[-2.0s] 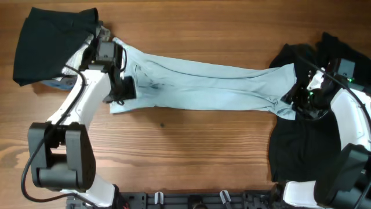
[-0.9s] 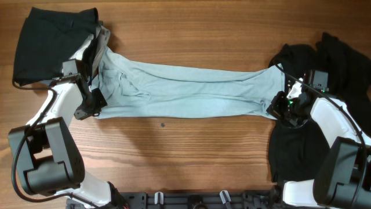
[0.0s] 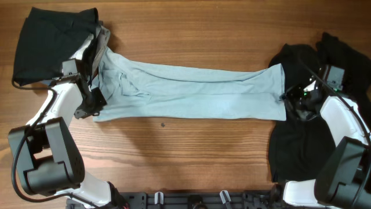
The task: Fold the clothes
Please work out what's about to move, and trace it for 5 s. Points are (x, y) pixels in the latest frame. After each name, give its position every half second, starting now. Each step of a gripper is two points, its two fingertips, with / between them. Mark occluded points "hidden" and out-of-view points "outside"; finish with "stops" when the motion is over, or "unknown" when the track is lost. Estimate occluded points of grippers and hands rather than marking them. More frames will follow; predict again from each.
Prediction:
robot's left gripper: (94, 110)/(97, 108) (99, 88)/(113, 82) (117, 82)/(126, 80) (126, 78)/(126, 78) (121, 86)/(134, 82) (128, 83)/(128, 83) (140, 74)/(141, 73) (137, 71)/(137, 71) (139, 61)/(140, 61) (104, 90)/(117, 85) (112, 98)/(120, 95)
robot's right gripper: (281, 97)/(285, 103) (280, 82)/(287, 88) (280, 82)/(287, 88) (280, 82)/(287, 89) (278, 83)/(287, 92) (278, 83)/(287, 92) (278, 84)/(287, 93) (279, 84)/(290, 93) (279, 84)/(290, 94) (274, 95)/(287, 106) (277, 83)/(291, 90)

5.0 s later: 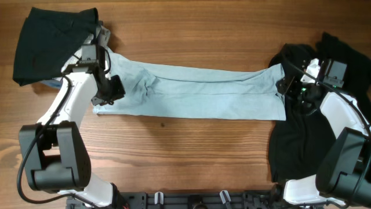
light blue shirt: (183, 91) (183, 91) (183, 91) (183, 91) (183, 91) (183, 91) (183, 91) (183, 92) (198, 88) (185, 88) (177, 88)
robot's left gripper: (112, 98)/(120, 95) (112, 100)/(122, 96) (112, 100)/(122, 96) (111, 100)/(123, 95) (111, 99)/(123, 94) (111, 99)/(123, 94) (111, 99)/(123, 94) (111, 99)/(123, 95) (98, 89)/(120, 81) stops
robot's right gripper: (277, 83)/(291, 90) (287, 85)/(288, 85) (301, 88)/(301, 88) (276, 93)/(276, 94) (279, 70)/(287, 75) (274, 88)/(290, 90) (271, 86)/(278, 87) (271, 96)/(272, 96) (283, 75)/(283, 75) (206, 86)/(207, 86) (219, 85)/(220, 85)

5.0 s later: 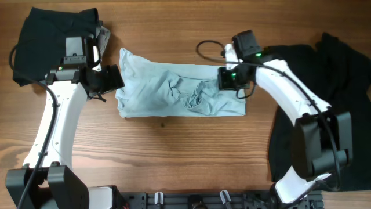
robot's right gripper: (219, 85)/(220, 85) (211, 78)/(211, 78) (206, 100)/(217, 96) (187, 80)/(200, 67) (194, 76)/(199, 67) (195, 68)/(195, 68) (197, 92)/(206, 86) (185, 103)/(199, 98) (186, 100)/(195, 102) (184, 90)/(185, 91) (184, 86)/(195, 86)

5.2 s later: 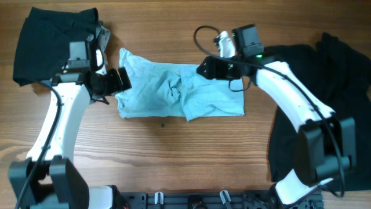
light blue shirt: (178, 88) (178, 88) (180, 90) (189, 91) (196, 90) stops
robot's left gripper: (103, 91)/(129, 82) (124, 86)/(139, 82) (138, 92)/(138, 92) (158, 68)/(158, 68) (215, 88)/(216, 89) (193, 60)/(204, 61) (138, 48)/(140, 48) (136, 48)/(140, 48) (135, 48)/(141, 48) (133, 48)/(140, 47) (130, 47)/(138, 46)
robot's right gripper: (197, 71)/(209, 71) (200, 71)/(212, 72) (200, 71)/(212, 72) (217, 63)/(229, 66) (248, 56)/(260, 63) (213, 71)/(225, 70) (184, 92)/(196, 86) (214, 76)/(214, 76) (224, 85)/(233, 83) (205, 116)/(218, 122) (205, 80)/(205, 80)

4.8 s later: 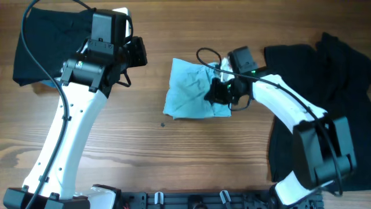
light blue shirt: (198, 90) (199, 89) (199, 89) (199, 89) (199, 89) (199, 89) (199, 89) (199, 89) (200, 89) (204, 91) (208, 92)
robot's left gripper: (131, 48)/(139, 47) (130, 47)/(139, 46) (130, 50)/(141, 48) (131, 50)/(141, 49) (129, 49)/(143, 47) (143, 61)/(152, 60) (156, 71)/(168, 69) (156, 74)/(173, 70) (162, 81)/(172, 79) (163, 86)/(177, 82) (186, 89)/(199, 85)
robot's right gripper: (204, 96)/(205, 96) (214, 88)/(224, 86) (204, 97)/(224, 106) (199, 92)/(201, 95) (213, 96)/(229, 102) (215, 99)/(215, 99) (216, 51)/(230, 53) (237, 90)/(237, 90) (219, 73)/(219, 73) (224, 74)/(226, 75) (227, 87)/(228, 87)

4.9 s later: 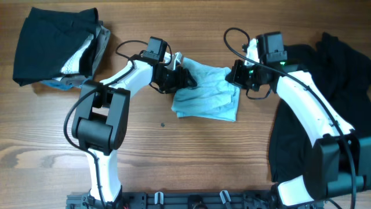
light blue shirt: (206, 91) (212, 95) (209, 97) (143, 72) (61, 41) (61, 42) (63, 43) (60, 42) stops
robot's left gripper: (185, 88)/(196, 85) (196, 96)/(209, 90) (208, 97)/(208, 97) (124, 4)/(124, 4) (36, 60)/(46, 36) (63, 51)/(63, 51) (62, 60)/(78, 50) (40, 81)/(83, 76) stops
robot's right gripper: (226, 79)/(227, 79) (224, 99)/(224, 100) (223, 102)/(224, 102) (226, 81)/(226, 81) (226, 81)/(226, 81) (230, 80)/(230, 80) (237, 69)/(238, 69) (246, 98)/(278, 84) (257, 104)/(294, 92) (250, 119)/(282, 111) (247, 114)/(276, 107)

